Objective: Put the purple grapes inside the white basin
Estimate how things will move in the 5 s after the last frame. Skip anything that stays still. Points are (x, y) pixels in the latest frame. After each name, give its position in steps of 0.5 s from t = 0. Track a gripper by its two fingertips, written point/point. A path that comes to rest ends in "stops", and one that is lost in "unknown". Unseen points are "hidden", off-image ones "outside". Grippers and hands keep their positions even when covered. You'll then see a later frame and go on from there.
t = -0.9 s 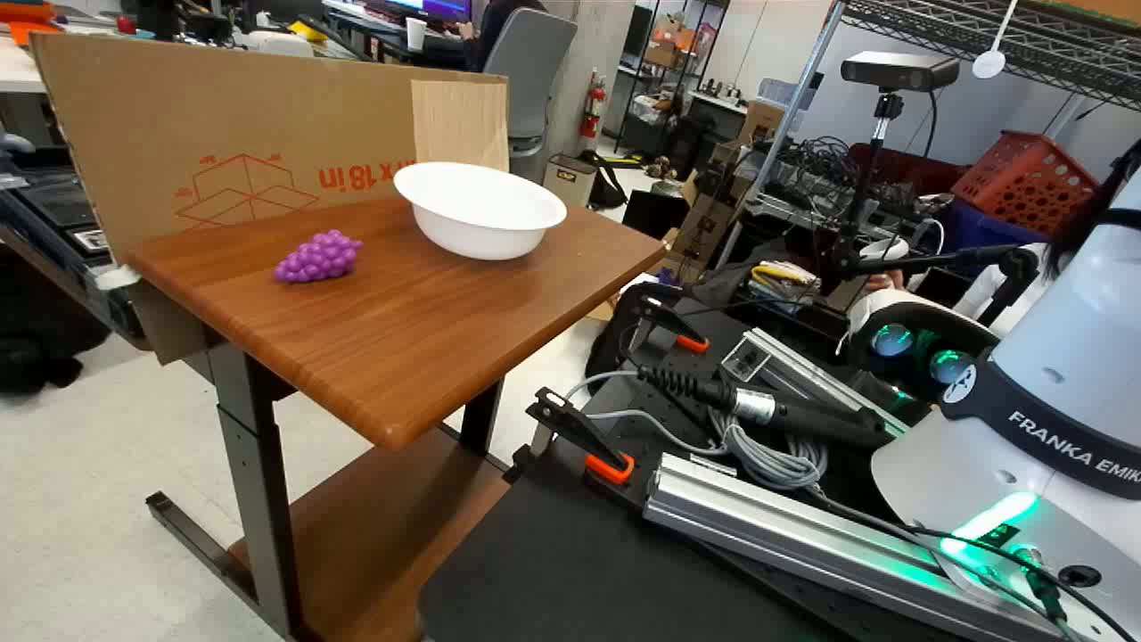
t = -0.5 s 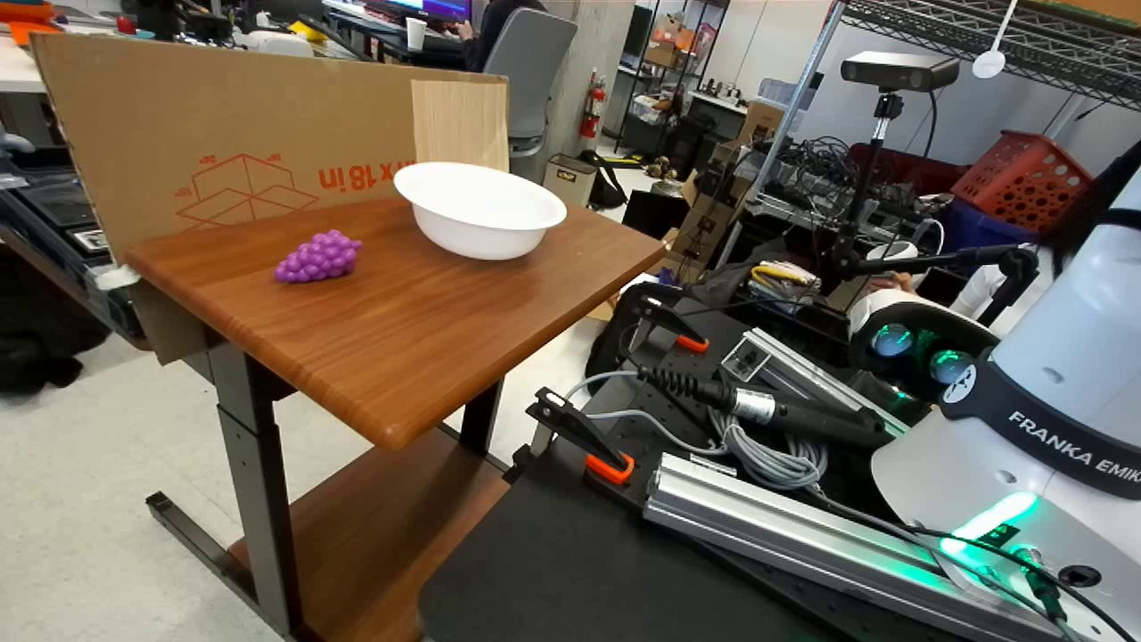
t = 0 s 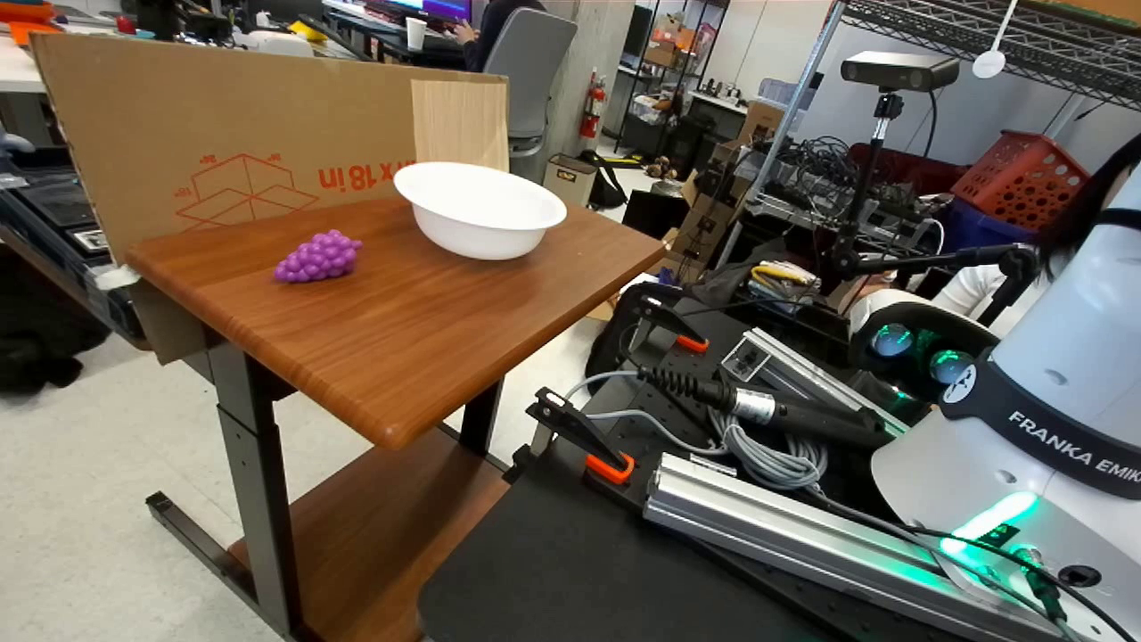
black robot gripper: outside outside outside outside outside (465, 112)/(487, 78) (463, 115)/(467, 81) (444, 129)/(419, 98) (455, 166)/(405, 152) (408, 239)/(371, 210) (382, 254)/(353, 226)

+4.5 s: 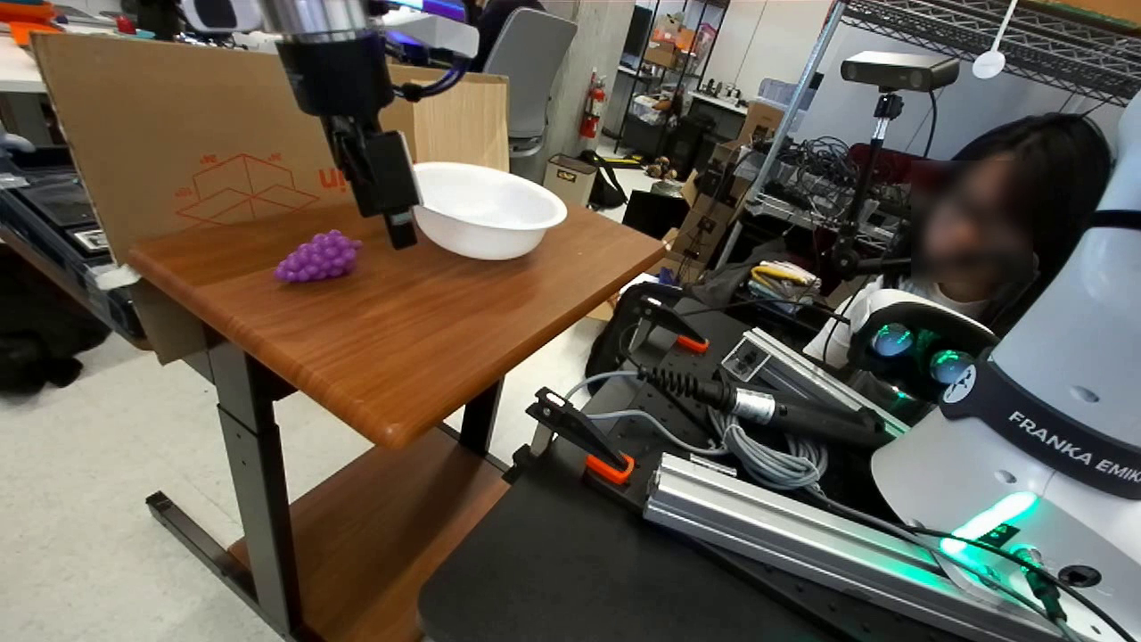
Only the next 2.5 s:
purple grapes: (319, 259) (315, 257) (311, 256) (311, 237) (362, 145) (468, 135)
black robot gripper: (405, 244)/(369, 214) (381, 254)/(352, 227) (357, 264)/(334, 239) (343, 256)/(327, 234) (391, 174)/(380, 154) (490, 161)/(484, 142)

